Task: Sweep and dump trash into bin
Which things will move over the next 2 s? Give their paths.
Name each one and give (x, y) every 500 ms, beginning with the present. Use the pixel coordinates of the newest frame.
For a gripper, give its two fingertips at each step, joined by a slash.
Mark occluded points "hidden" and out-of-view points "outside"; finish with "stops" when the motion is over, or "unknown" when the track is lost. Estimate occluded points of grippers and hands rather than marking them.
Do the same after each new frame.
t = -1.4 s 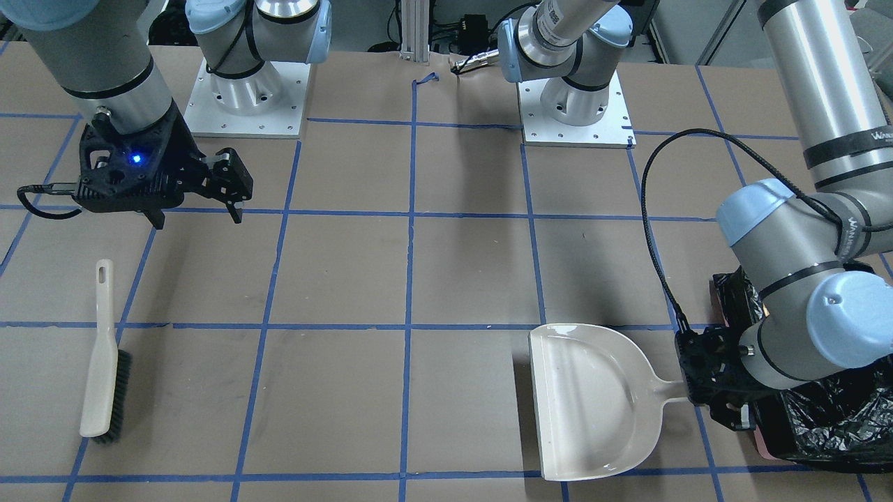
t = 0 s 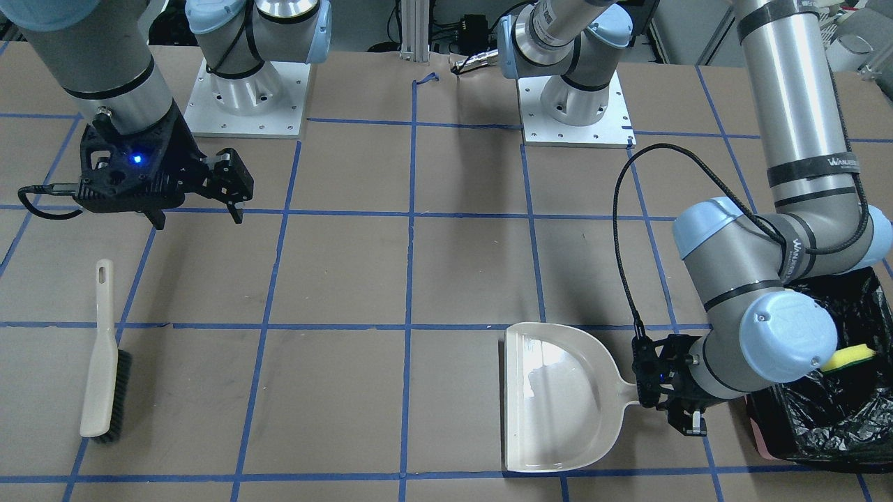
robot's left gripper: (658, 407)/(655, 386) (666, 415)/(656, 368) (686, 399)/(659, 346) (690, 320)/(636, 278) (678, 227)/(613, 212)

